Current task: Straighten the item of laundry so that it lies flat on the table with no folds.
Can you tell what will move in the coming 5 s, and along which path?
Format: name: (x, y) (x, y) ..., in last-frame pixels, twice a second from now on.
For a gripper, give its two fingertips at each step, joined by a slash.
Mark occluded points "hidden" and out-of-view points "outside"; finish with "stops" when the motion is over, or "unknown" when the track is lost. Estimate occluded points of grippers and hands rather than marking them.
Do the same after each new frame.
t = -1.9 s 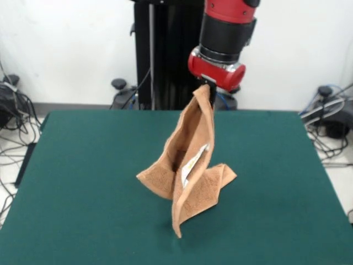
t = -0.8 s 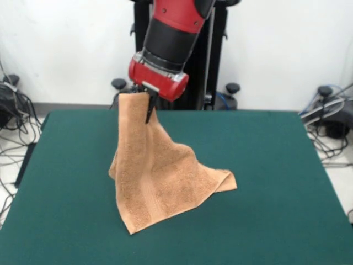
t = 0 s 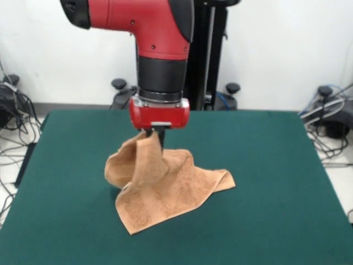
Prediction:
orange towel: (159, 182) (165, 185) (169, 185) (164, 189) (161, 193) stops
gripper: (156, 160)/(156, 160) (183, 165)/(183, 165) (205, 166)/(200, 167) (212, 164)/(194, 167) (191, 157)/(172, 159) (160, 138)/(139, 135) (125, 142)/(103, 137) (109, 154)/(89, 150) (121, 171)/(100, 167) (127, 181)/(107, 177) (145, 174)/(129, 170)

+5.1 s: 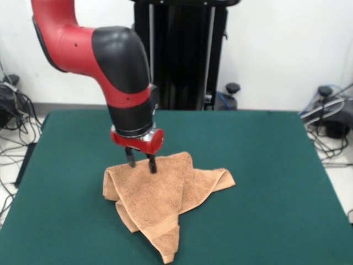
gripper: (151, 172)/(136, 168) (178, 160)/(162, 156) (173, 139)/(157, 135) (158, 138)/(142, 134) (148, 146)/(134, 141) (133, 152)/(120, 146) (121, 143)/(107, 137) (109, 156)/(96, 149) (107, 173)/(95, 166) (100, 181)/(88, 174) (90, 179)/(77, 171)

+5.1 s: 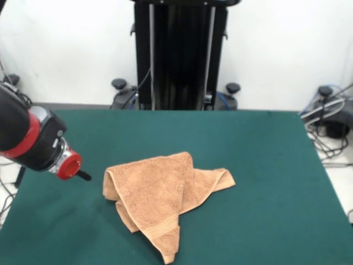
gripper: (84, 179)/(71, 171) (81, 187)/(67, 179) (94, 192)/(81, 185) (108, 196)/(94, 189) (117, 199)/(103, 192) (117, 198)/(103, 192) (117, 198)/(104, 192) (116, 195)/(102, 189) (118, 192)/(104, 187) (120, 192)/(106, 186) (112, 196)/(98, 190)

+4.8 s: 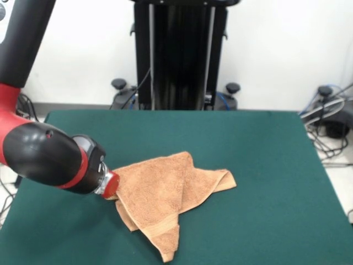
orange towel: (160, 193) (159, 193) (159, 193) (159, 193) (160, 192) (160, 191) (160, 191) (158, 191) (158, 190) (153, 184) (137, 172)
gripper: (119, 192)/(105, 187) (109, 198)/(95, 192) (99, 201)/(84, 195) (104, 197)/(89, 191) (115, 186)/(101, 181) (124, 180)/(110, 175) (123, 185)/(110, 179) (117, 182)/(117, 182) (117, 182)/(117, 182) (114, 164)/(114, 164) (102, 140)/(102, 140)

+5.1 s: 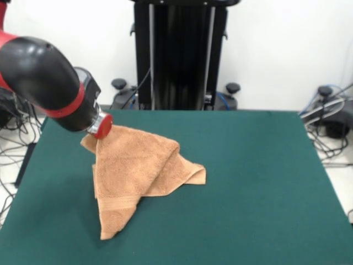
orange towel: (134, 170) (135, 159) (138, 136) (144, 126) (145, 126) (140, 122) (127, 118) (113, 127) (120, 136) (146, 151) (205, 156)
gripper: (102, 139)/(102, 139) (103, 135)/(103, 135) (122, 103)/(122, 103) (140, 84)/(140, 84) (139, 92)/(139, 92) (136, 82)/(136, 82) (120, 78)/(120, 78) (87, 90)/(87, 90) (94, 108)/(94, 108) (128, 112)/(128, 112) (206, 104)/(206, 104)

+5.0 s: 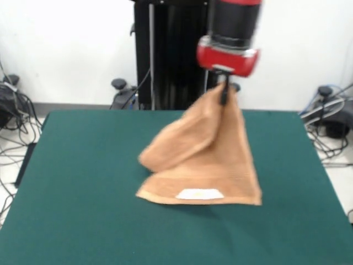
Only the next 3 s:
orange towel: (205, 156) (270, 143) (234, 145) (168, 161) (158, 178) (163, 179) (163, 177)
gripper: (222, 102)/(222, 102) (283, 85)/(283, 85) (208, 97)/(208, 97) (115, 136)/(115, 136) (125, 158)/(125, 158) (136, 157)/(136, 157) (141, 139)/(141, 139)

